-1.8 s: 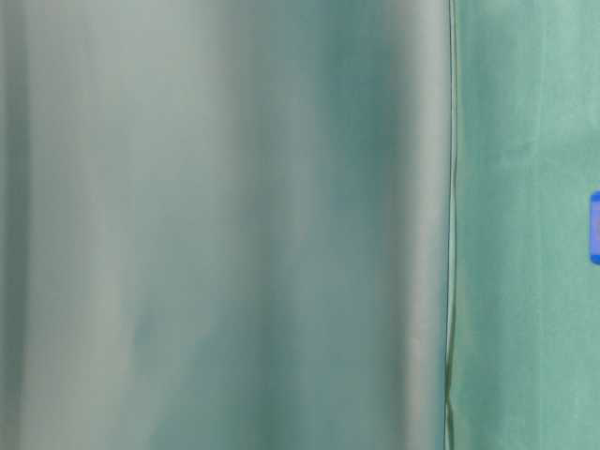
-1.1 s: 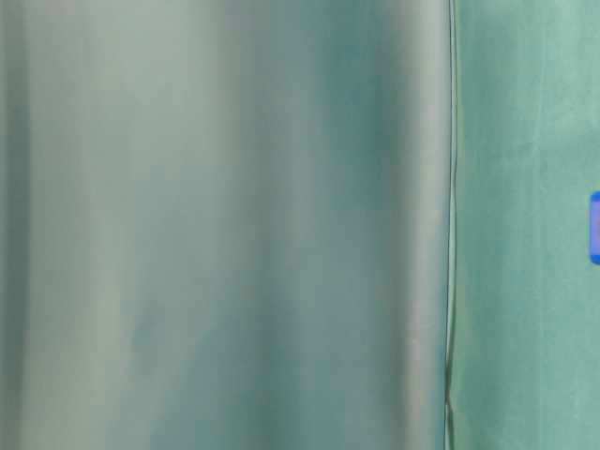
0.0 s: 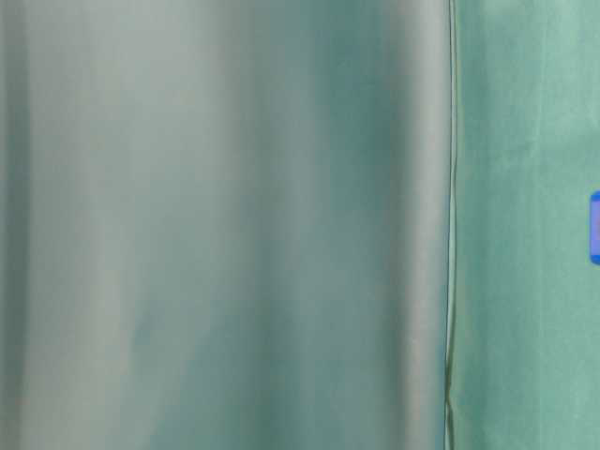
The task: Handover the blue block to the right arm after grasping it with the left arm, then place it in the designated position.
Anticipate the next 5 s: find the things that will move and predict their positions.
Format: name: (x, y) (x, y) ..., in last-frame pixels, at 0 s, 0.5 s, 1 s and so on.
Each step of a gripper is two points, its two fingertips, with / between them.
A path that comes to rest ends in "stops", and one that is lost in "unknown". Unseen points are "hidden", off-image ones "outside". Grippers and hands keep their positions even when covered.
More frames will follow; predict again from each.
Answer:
left gripper: outside (120, 345)/(147, 325) (125, 266)/(151, 260) (202, 230)/(211, 229) (296, 259)/(288, 248) (323, 275)/(313, 259) (322, 274)/(312, 258) (341, 268)/(328, 255) (391, 254)/(369, 247) (527, 237)/(484, 236) (598, 227)/(546, 230)

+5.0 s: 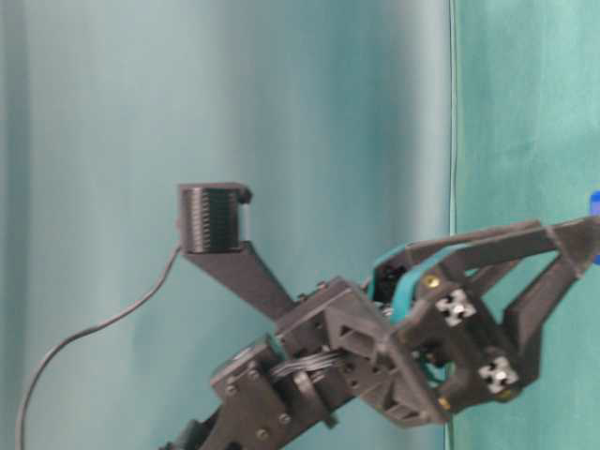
blue block: (596, 228) (596, 228) (596, 229) (595, 230) (499, 236) (336, 244) (173, 253) (161, 257) (160, 257) (160, 257) (117, 269)
left gripper: (598, 227)/(547, 230) (598, 241)/(591, 237) (598, 249)/(598, 243) (598, 255)/(598, 247) (510, 256)/(508, 252) (356, 254)/(351, 256) (203, 251)/(195, 261) (189, 253)/(188, 263) (189, 253)/(188, 263) (188, 253)/(187, 263) (145, 262)/(155, 263)

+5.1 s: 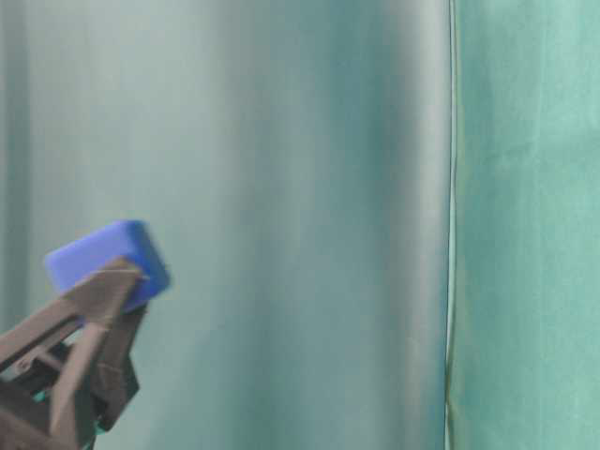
blue block: (107, 272) (84, 284) (70, 292) stops
left gripper: (134, 264)/(147, 263) (104, 274)/(128, 271) (86, 280)/(117, 275) stops
right gripper: outside outside outside outside outside outside outside outside (153, 4)/(43, 27) (135, 99)/(22, 123) (128, 246)/(10, 270)

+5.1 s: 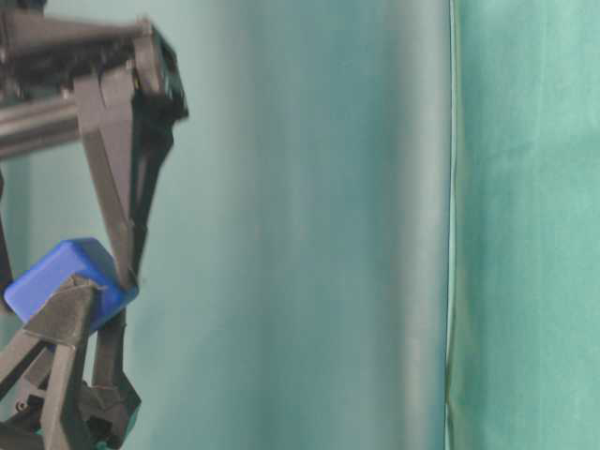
blue block: (71, 292) (67, 291) (61, 290) (67, 287) (67, 282) (67, 207) (65, 157) (80, 157) (106, 151) stops
left gripper: (86, 280)/(117, 275) (83, 282)/(115, 277) (80, 284)/(113, 279) (88, 286)/(118, 282) (79, 306)/(117, 300) (71, 355)/(112, 333) (71, 373)/(114, 345) stops
right gripper: (128, 286)/(10, 310) (130, 322)/(13, 345) (125, 324)/(16, 340) (133, 320)/(27, 340) (132, 311)/(31, 335) (132, 236)/(40, 262) (124, 189)/(40, 213) (101, 192)/(69, 211) (103, 193)/(112, 202) stops

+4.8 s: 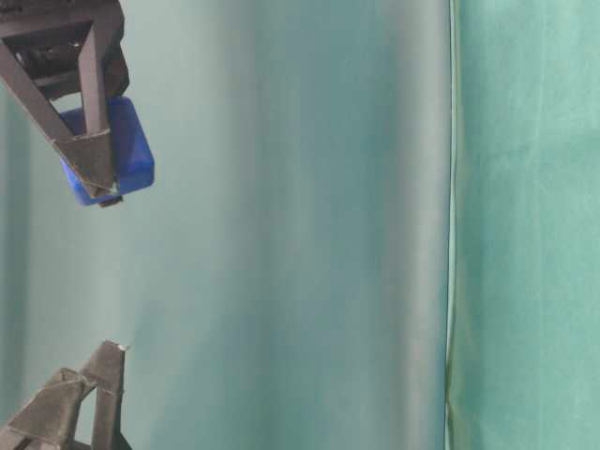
blue block: (105, 151) (106, 151) (105, 150) (120, 144) (190, 104) (219, 87) (255, 96) (339, 137) (462, 192) (565, 240) (588, 259)
right gripper: (103, 194)/(112, 203) (103, 194)/(112, 203) (102, 193)/(112, 203) (119, 187)/(126, 197) (205, 143)/(203, 155) (238, 125)/(234, 139) (278, 133)/(268, 148) (373, 174)/(349, 186) (507, 232)/(471, 238) (598, 282)/(578, 282) (598, 303)/(598, 299)

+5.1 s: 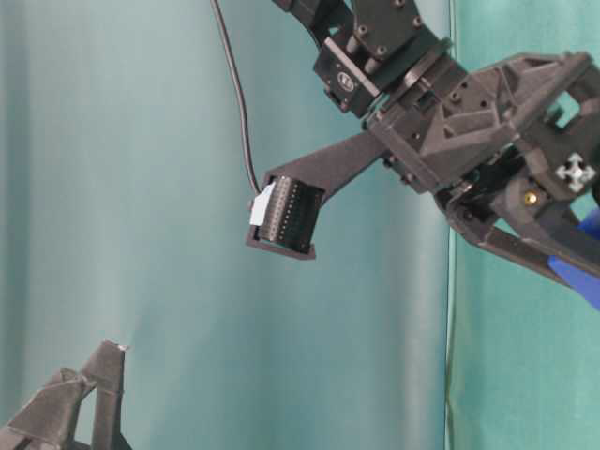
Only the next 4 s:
right gripper: (598, 307)/(598, 302) (598, 315)/(598, 308) (598, 315)/(598, 308) (598, 314)/(598, 308) (598, 316)/(598, 310) (598, 330)/(591, 314) (559, 316)/(538, 309) (366, 275)/(344, 275) (153, 205)/(163, 214)

